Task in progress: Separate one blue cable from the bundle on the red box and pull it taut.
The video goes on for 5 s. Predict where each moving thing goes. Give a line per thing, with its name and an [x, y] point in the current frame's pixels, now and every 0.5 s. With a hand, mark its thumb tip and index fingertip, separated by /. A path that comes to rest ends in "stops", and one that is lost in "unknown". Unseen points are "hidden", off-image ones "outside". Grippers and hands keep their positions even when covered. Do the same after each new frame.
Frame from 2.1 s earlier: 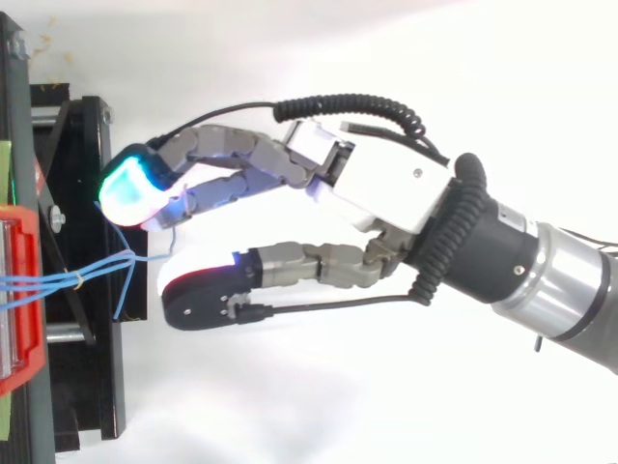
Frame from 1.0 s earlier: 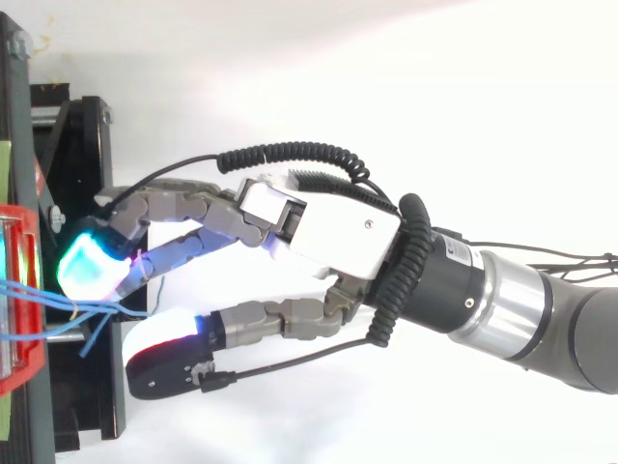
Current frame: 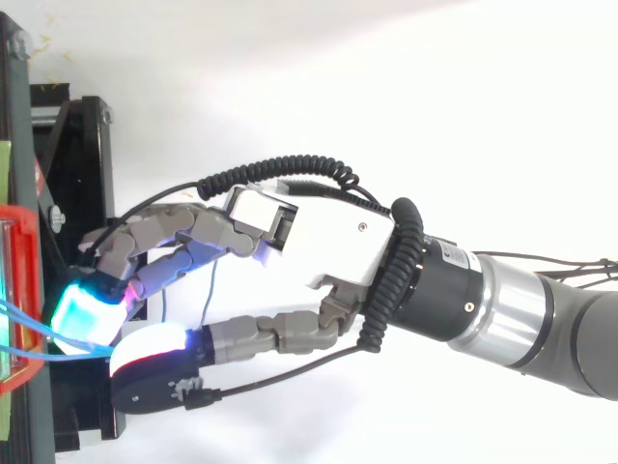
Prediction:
blue cable: [114, 348] [115, 364] [115, 381] [115, 399] [116, 410] [127, 410] [138, 408] [144, 409] stops
bundle of blue cables: [85, 346] [86, 361] [86, 377] [88, 392] [89, 403] [95, 403] [104, 401] [109, 402] stops
robot hand with glowing fingertips: [111, 369]/[70, 350] [116, 391]/[73, 368] [121, 412]/[77, 386] [120, 431]/[82, 407] [115, 433]/[83, 420] [127, 438]/[93, 421] [145, 440]/[114, 420] [154, 435]/[131, 420] [155, 437]/[133, 420] [151, 433]/[133, 422] [160, 444]/[134, 423]

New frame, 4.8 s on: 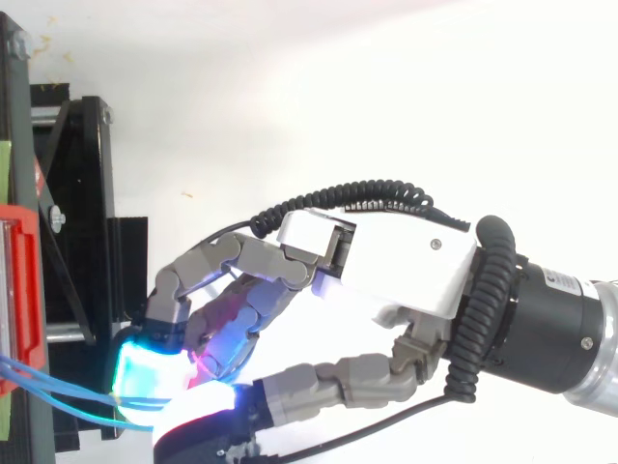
bundle of blue cables: [111, 399] [111, 404] [89, 387] [90, 390] [92, 392] [92, 393] [93, 394] [96, 394] [95, 398] stops
robot hand with glowing fingertips: [154, 438]/[135, 423] [169, 454]/[132, 423] [151, 445]/[133, 421] [154, 445]/[132, 424] [157, 445]/[131, 426] [155, 445]/[134, 428] [154, 446]/[136, 429] [165, 454]/[147, 429] [164, 454]/[144, 431] [158, 449]/[142, 430] [155, 433]/[143, 428]

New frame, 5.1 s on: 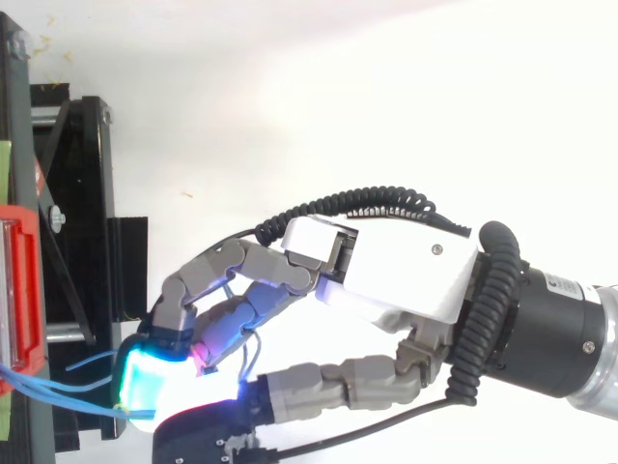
robot hand with glowing fingertips: [154, 429]/[143, 428] [155, 433]/[139, 430] [163, 448]/[136, 432] [167, 450]/[130, 431] [159, 437]/[123, 429] [157, 442]/[127, 430] [156, 447]/[132, 431] [161, 452]/[134, 432] [170, 458]/[136, 434] [175, 460]/[138, 435] [166, 451]/[139, 436]

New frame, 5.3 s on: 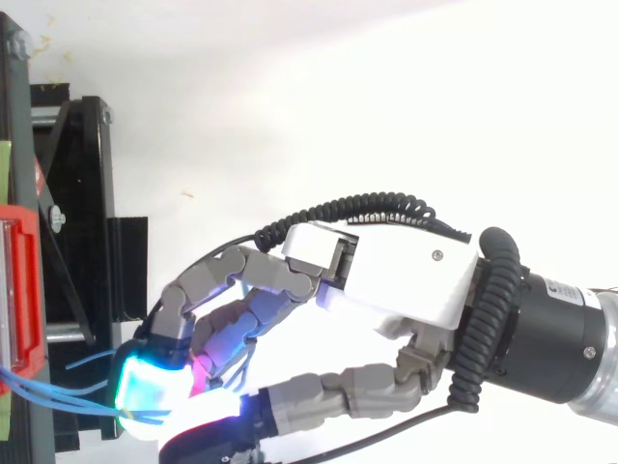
blue cable: [147, 420] [153, 427] [146, 421] [145, 425] [146, 427] [148, 426] [153, 428] [157, 429] [158, 427] [161, 425] [167, 420]
bundle of blue cables: [93, 401] [94, 407] [91, 414] [91, 412] [91, 412] [92, 412] [93, 408] [93, 405] [94, 403] [93, 398] [86, 384]
robot hand with glowing fingertips: [160, 446]/[139, 437] [171, 456]/[134, 441] [162, 438]/[137, 433] [160, 436]/[140, 433] [162, 444]/[139, 433] [167, 455]/[139, 433] [164, 442]/[138, 432] [161, 429]/[137, 430] [167, 437]/[144, 427] [173, 444]/[153, 427] [180, 446]/[168, 434]

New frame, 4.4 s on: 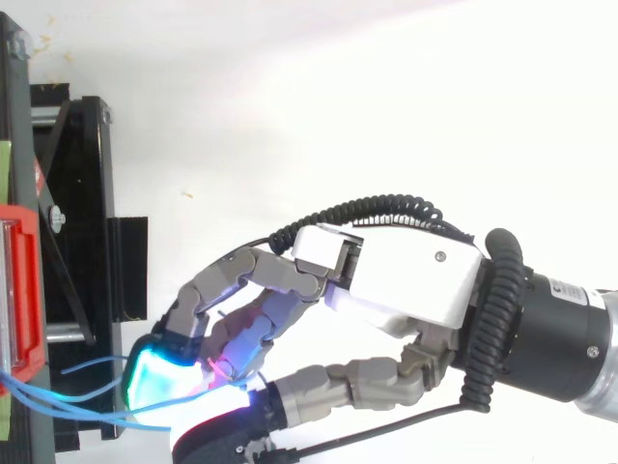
blue cable: [159, 426] [166, 421] [172, 416] [177, 414] [176, 413] [180, 417] [185, 417] [190, 416] [196, 394] [202, 349] [203, 331]
bundle of blue cables: [95, 401] [88, 387] [81, 372] [81, 377] [83, 367] [82, 377] [82, 379] [84, 376] [85, 366] [86, 347] [86, 341]
robot hand with glowing fingertips: [172, 444]/[150, 425] [179, 446]/[165, 432] [186, 448]/[180, 439] [190, 451]/[188, 442] [183, 426]/[185, 435] [183, 429]/[184, 436] [184, 432]/[185, 436] [186, 433]/[186, 434] [200, 411]/[199, 409] [229, 365]/[223, 354] [239, 348]/[230, 327]

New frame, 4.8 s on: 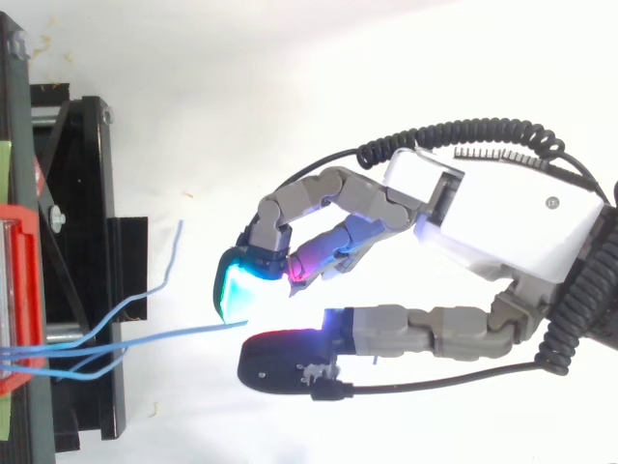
blue cable: [205, 330] [201, 333] [198, 336] [196, 338] [194, 339] stops
robot hand with glowing fingertips: [240, 346]/[232, 326] [237, 350]/[227, 329] [233, 355]/[223, 333] [233, 359]/[220, 334] stops

